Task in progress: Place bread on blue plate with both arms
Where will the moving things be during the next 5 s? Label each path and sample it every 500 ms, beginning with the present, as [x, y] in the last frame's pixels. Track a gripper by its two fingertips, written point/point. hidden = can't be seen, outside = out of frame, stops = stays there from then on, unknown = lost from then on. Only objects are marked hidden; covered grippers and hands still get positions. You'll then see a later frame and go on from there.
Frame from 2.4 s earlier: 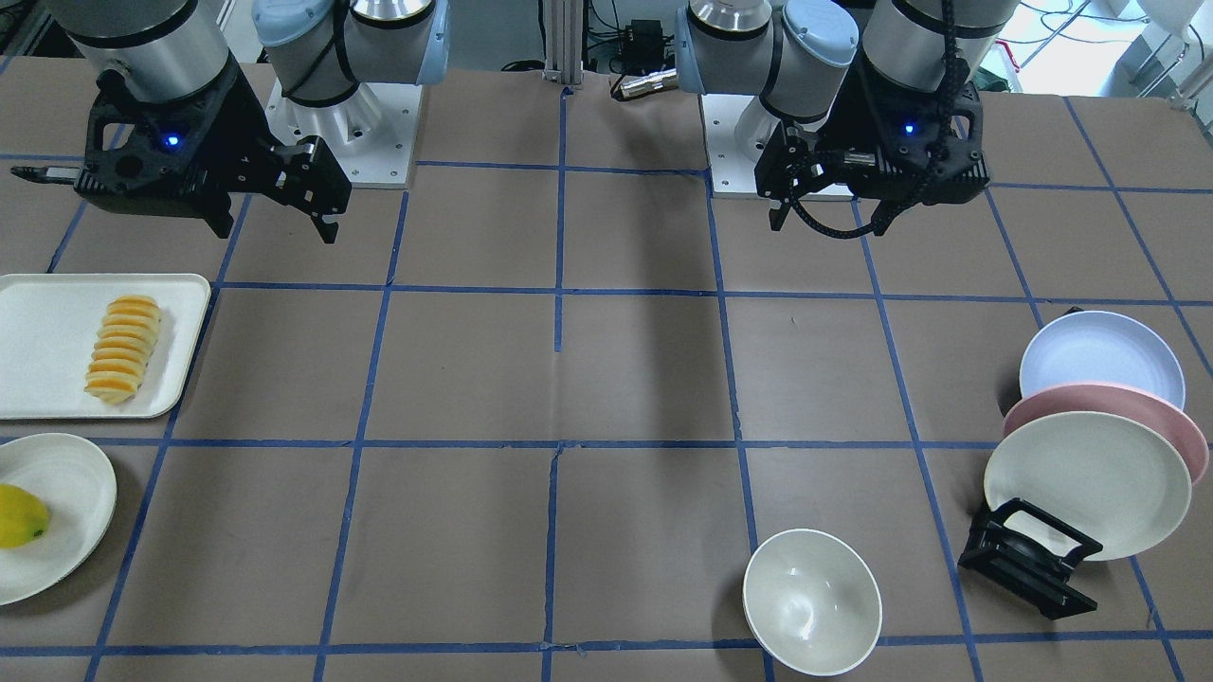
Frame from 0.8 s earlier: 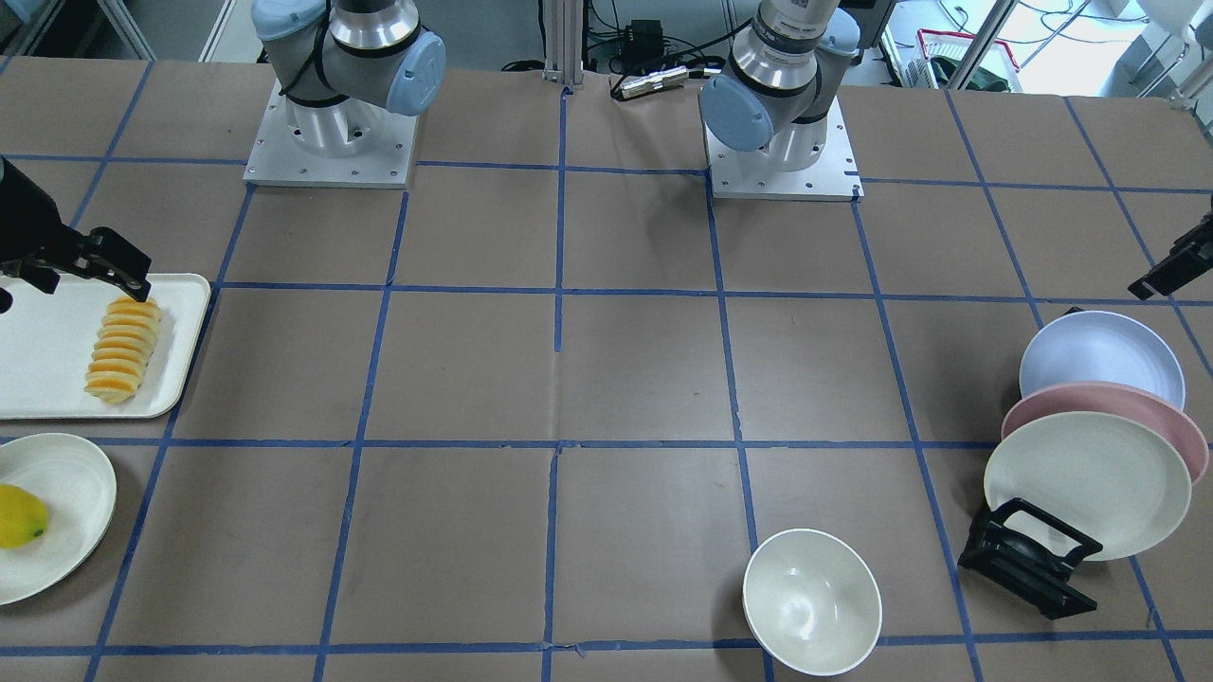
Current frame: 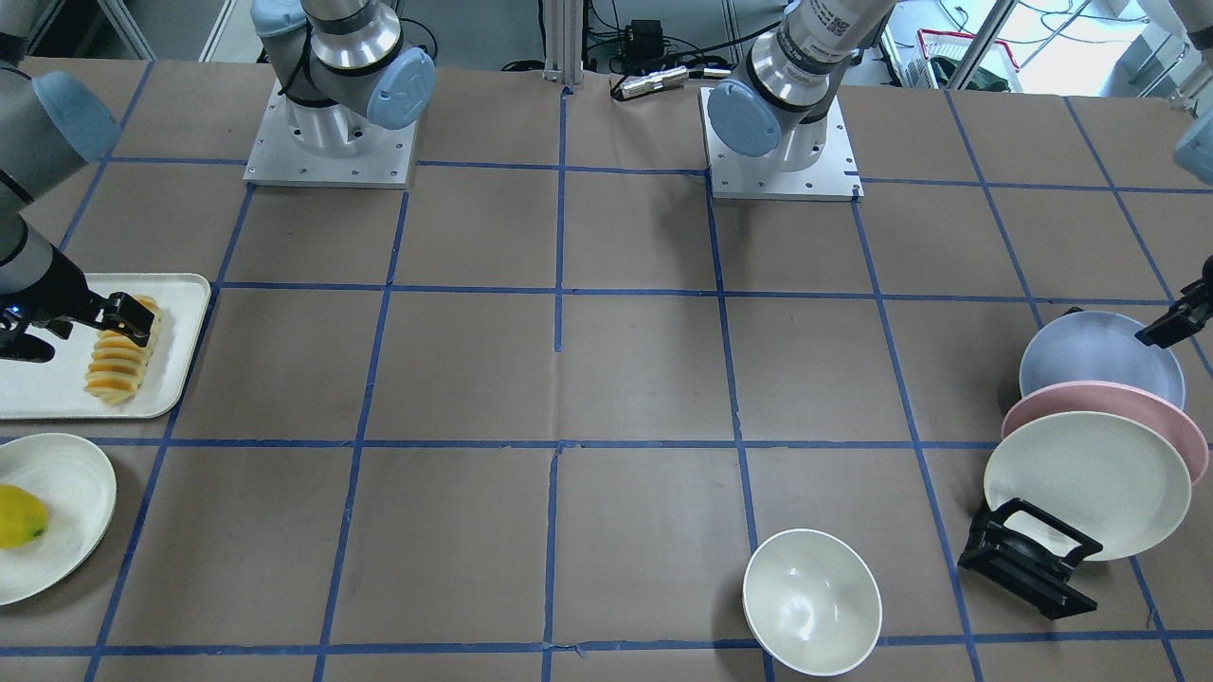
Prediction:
ridged yellow bread: [123, 349] [123, 349] [123, 349] [114, 347] [114, 347] [130, 348] [146, 348] [195, 347] [249, 345] [304, 345] [373, 363]
blue plate: [1101, 368] [1101, 368] [1101, 367] [1100, 363] [1096, 341] [1088, 290] [1080, 239] [933, 279] [767, 332] [614, 382] [594, 395]
robot's left gripper: [1185, 298]/[1143, 339] [1165, 311]/[1130, 345] [1146, 327]/[1130, 342] [1142, 332]/[1142, 332] [1153, 328]/[1153, 328] [1176, 285]/[1176, 285] [1162, 205]/[1162, 205] [1020, 225]/[1020, 225] [826, 326]/[826, 326] [682, 364]/[682, 364] [639, 383]/[639, 383]
robot's right gripper: [144, 340]/[71, 332] [155, 350]/[86, 343] [159, 349]/[93, 342] [142, 351]/[116, 348] [109, 343]/[97, 341] [107, 351]/[95, 350] [155, 349]/[145, 349] [199, 347]/[189, 347] [265, 346]/[256, 345] [317, 344]/[307, 343] [393, 349]/[384, 347]

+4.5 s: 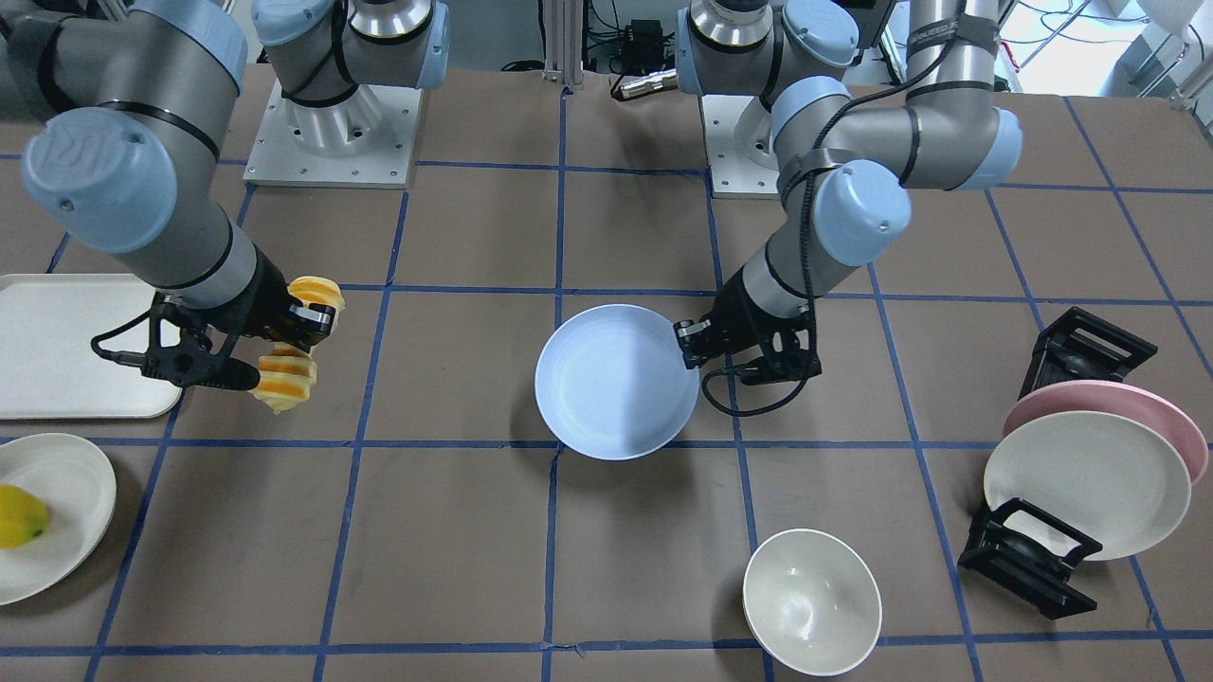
ridged yellow bread: [298, 343] [367, 361] [437, 379] [486, 390] [515, 392] [544, 395] [560, 398] stops
blue plate: [616, 381] [596, 394] [575, 407] [565, 413] stops
robot's left gripper: [692, 362]/[692, 362] [641, 381]/[641, 381] [659, 389]/[644, 392] [765, 342]/[700, 354] [864, 261]/[779, 265] [875, 225]/[784, 222] [869, 216]/[779, 212] [867, 217]/[777, 213] [888, 249]/[792, 247] [909, 269]/[808, 269] [893, 267]/[794, 266]
robot's right gripper: [311, 344]/[301, 343] [387, 348]/[379, 346] [447, 372]/[438, 370] [505, 400]/[497, 399] [551, 400]/[543, 400] [567, 394]/[559, 394] [579, 394]/[555, 394] [608, 390]/[542, 391] [553, 373]/[480, 371] [370, 317]/[285, 305] [321, 254]/[233, 237]

